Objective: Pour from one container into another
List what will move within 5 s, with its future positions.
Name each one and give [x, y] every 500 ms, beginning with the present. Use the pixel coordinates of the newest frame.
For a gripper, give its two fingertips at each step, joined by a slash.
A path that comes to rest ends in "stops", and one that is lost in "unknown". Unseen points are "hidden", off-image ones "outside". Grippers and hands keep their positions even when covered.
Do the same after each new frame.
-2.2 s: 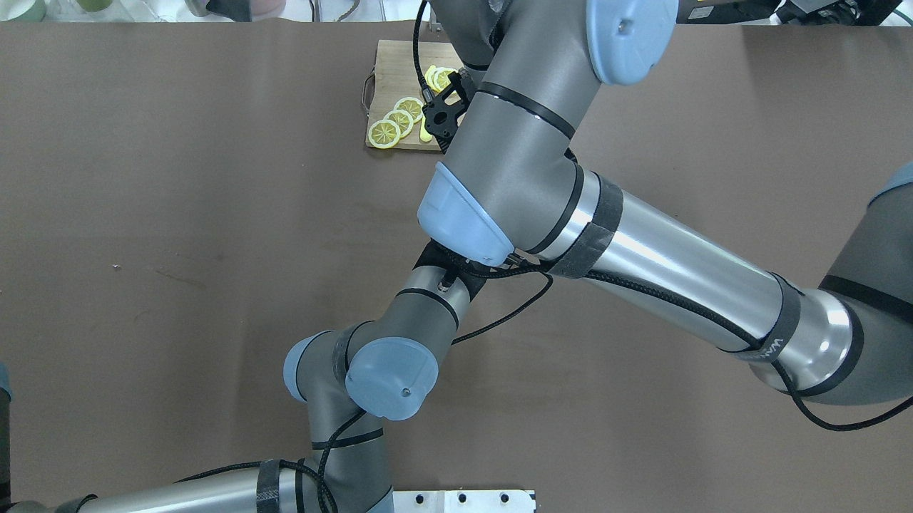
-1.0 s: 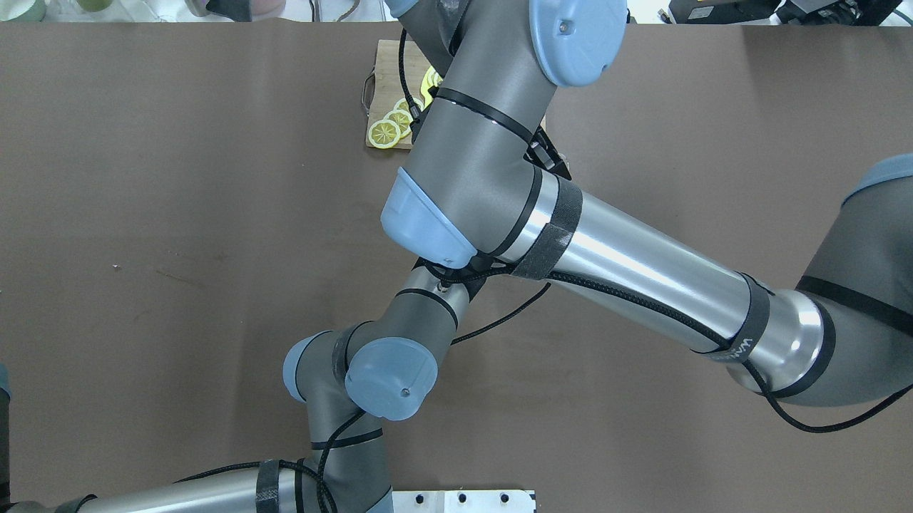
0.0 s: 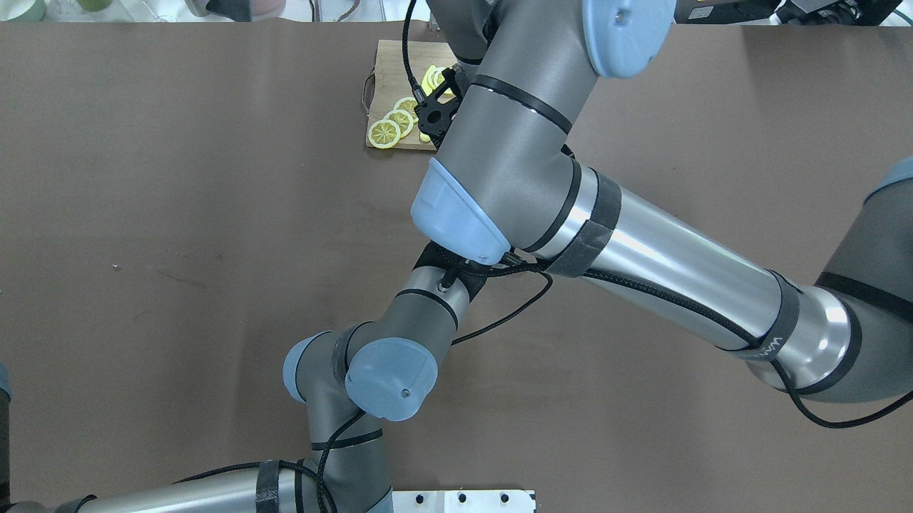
metal jigger: hidden [484, 195] [446, 198] [368, 201] [276, 201] [225, 203] [192, 207] [194, 204] [189, 204] [171, 212] [162, 223]
small clear glass cup: hidden hidden [586, 128] [611, 128] [654, 136] [695, 150] [726, 157] [739, 177] [734, 201] [726, 217] [709, 221]
robot's left gripper: [484, 194]/[496, 202] [477, 195]/[489, 203] [432, 198]/[445, 205] [350, 198]/[362, 204] [274, 193]/[286, 199] [216, 196]/[228, 202] [183, 200]/[196, 206] [195, 198]/[207, 203] [189, 195]/[201, 199] [170, 203]/[182, 206] [162, 216]/[175, 217]
robot's right gripper: [562, 181]/[544, 157] [576, 172]/[557, 145] [604, 155]/[585, 126] [632, 143]/[614, 112] [657, 161]/[643, 129] [696, 172]/[685, 141] [723, 181]/[715, 150] [735, 196]/[729, 165] [719, 217]/[712, 188] [714, 232]/[707, 205] [701, 231]/[694, 205]

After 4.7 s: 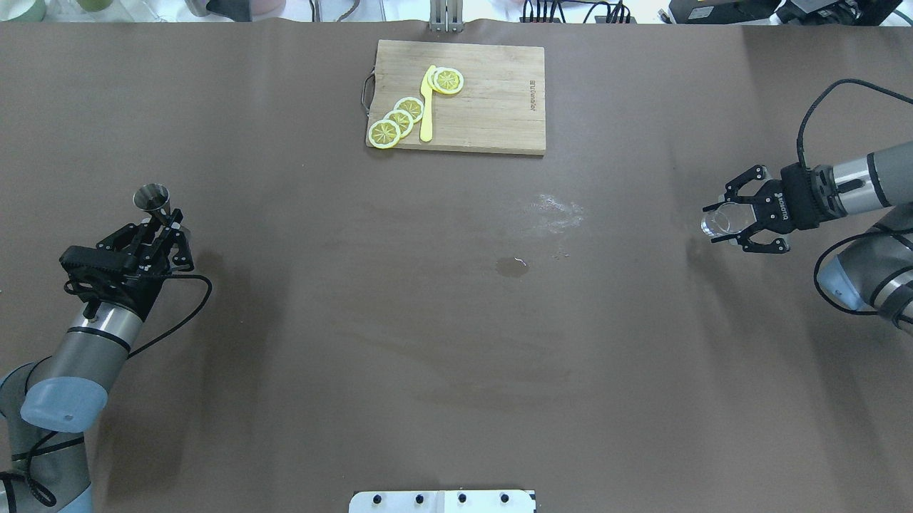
metal jigger: [164, 215] [161, 225] [157, 231] [158, 241] [164, 251] [170, 261] stops
small clear glass cup: [725, 221] [698, 225] [677, 244] [670, 258] [668, 264] [667, 269] [665, 279] [666, 287] stops
robot's left gripper: [166, 209]/[179, 211] [159, 218]/[172, 219] [155, 225]/[168, 225] [159, 233]/[171, 231] [167, 242]/[180, 241] [172, 250]/[186, 249] [163, 261]/[202, 259] [133, 293]/[191, 294] [52, 337]/[112, 348] outside/[14, 344] outside
robot's right gripper: [713, 234]/[706, 207] [689, 233]/[682, 207] [669, 255]/[661, 229] [667, 276]/[657, 251] [670, 270]/[660, 245] [659, 283]/[648, 258] [660, 295]/[648, 269] [661, 302]/[650, 277] [665, 303]/[650, 270] [676, 297]/[656, 250] [682, 299]/[662, 249]

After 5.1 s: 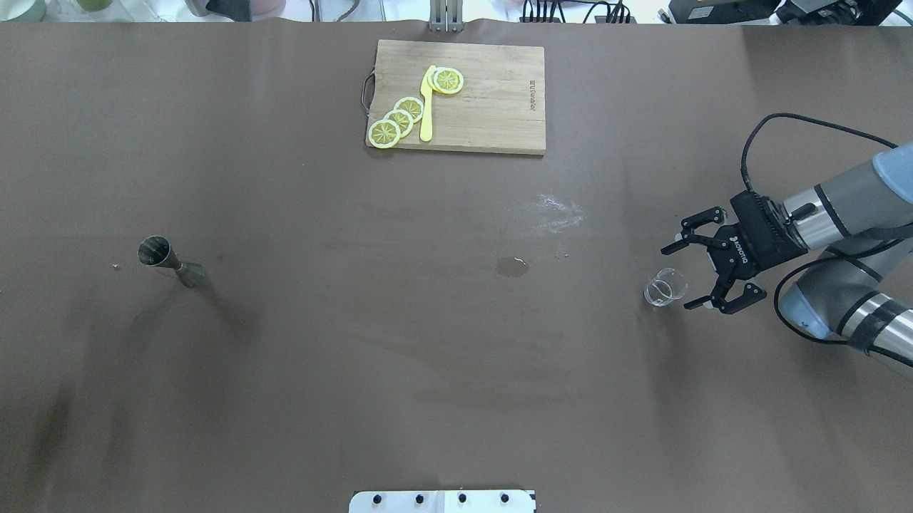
robot's left gripper: outside outside/[37, 323] outside/[32, 294] outside outside outside outside outside stops
robot's right gripper: [685, 300]/[664, 250] [712, 253]/[700, 204] [755, 158]/[764, 116] [812, 108]/[839, 75] [844, 102]/[881, 71] [905, 111]/outside outside outside outside stops

